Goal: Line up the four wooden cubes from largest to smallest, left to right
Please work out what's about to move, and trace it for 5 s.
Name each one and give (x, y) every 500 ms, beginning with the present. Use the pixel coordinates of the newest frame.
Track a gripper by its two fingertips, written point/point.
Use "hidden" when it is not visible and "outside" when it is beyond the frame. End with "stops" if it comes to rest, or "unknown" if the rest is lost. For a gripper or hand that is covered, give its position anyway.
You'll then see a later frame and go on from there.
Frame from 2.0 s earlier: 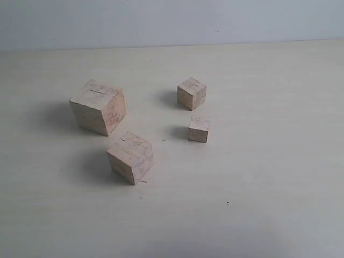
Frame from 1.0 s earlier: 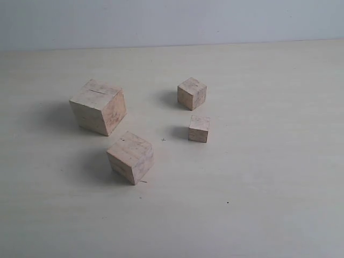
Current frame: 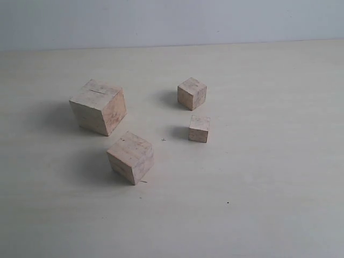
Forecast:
robot's right gripper: outside (216, 43)/(216, 43) (176, 49)/(176, 48) (169, 33)/(169, 33) (112, 58)/(147, 32) (101, 70)/(141, 43) (102, 62)/(140, 38) (95, 88)/(118, 58) (85, 106)/(108, 75) (79, 99)/(105, 70) (79, 115)/(104, 86)

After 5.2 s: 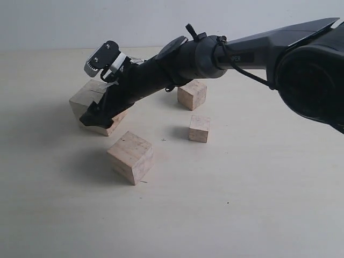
largest wooden cube: (98, 107) (97, 114) (99, 124) (109, 124) stops
robot's right gripper: (82, 120)/(106, 92) (90, 127)/(105, 100) (99, 143)/(104, 111) (110, 138)/(112, 108) (109, 137)/(111, 107) (108, 138)/(110, 108) (100, 133)/(106, 96) (106, 74)/(124, 52) (149, 97)/(149, 97) (120, 142)/(131, 134) (115, 158)/(159, 132)

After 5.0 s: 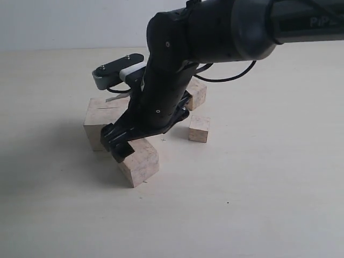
largest wooden cube: (109, 124) (109, 124) (109, 124) (109, 124) (109, 124) (109, 124) (106, 124) (101, 124) (95, 124) stops
second-largest wooden cube: (136, 160) (136, 160) (180, 106) (198, 89) (163, 95) (149, 110) (141, 119) (138, 126) (133, 125) (132, 133) (134, 133)
robot's right gripper: (115, 158)/(159, 132) (127, 178)/(163, 156) (203, 107)/(225, 84) (210, 103)/(211, 78) (167, 102)/(167, 78) (154, 128)/(154, 106) (154, 130)/(157, 110) (148, 141)/(151, 120) (143, 142)/(151, 121) (145, 147)/(152, 126) (150, 146)/(158, 124)

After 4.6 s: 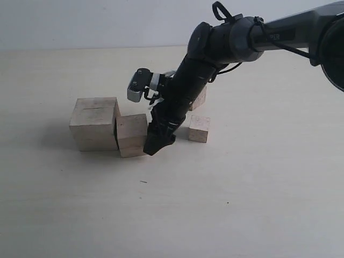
second-largest wooden cube: (132, 135) (134, 133) (136, 130) (138, 128) (133, 125) (131, 124) stops
robot's right gripper: (148, 155)/(154, 133) (149, 135)/(159, 113) (149, 133)/(162, 113) (137, 146)/(153, 125) (126, 134)/(148, 119) (121, 128)/(144, 114) (116, 109)/(137, 97) (38, 78)/(39, 77) (35, 104)/(35, 104) (59, 103)/(59, 103) (60, 107)/(60, 107)

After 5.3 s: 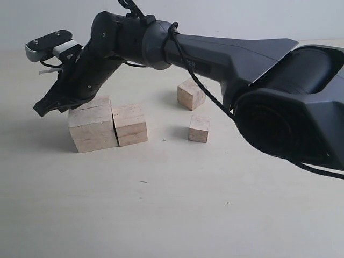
second-largest wooden cube: (130, 125) (138, 127) (138, 127) (137, 128) (136, 128) (131, 131) (126, 126) stops
robot's right gripper: (60, 108)/(60, 108) (71, 100)/(72, 100) (145, 74)/(145, 73) (165, 110)/(166, 110) (158, 130)/(158, 130) (149, 134)/(149, 134) (145, 127)/(145, 127) (173, 84)/(173, 83) (214, 59)/(219, 57) (189, 81)/(211, 69) (183, 96)/(203, 83)

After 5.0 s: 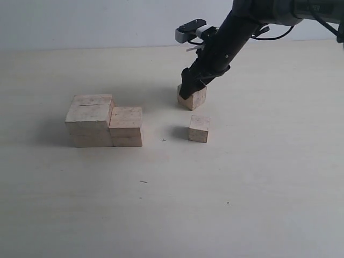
second-smallest wooden cube: (192, 94) (194, 94) (172, 94) (160, 119) (160, 126) (156, 127) stops
robot's right gripper: (183, 96)/(203, 83) (188, 97)/(201, 88) (172, 99)/(174, 84) (162, 125)/(159, 107) (160, 134)/(158, 116) (157, 137)/(156, 119) (154, 138)/(155, 119) (154, 136)/(157, 113) (174, 104)/(182, 82) (192, 109)/(202, 89) (198, 125)/(207, 105)

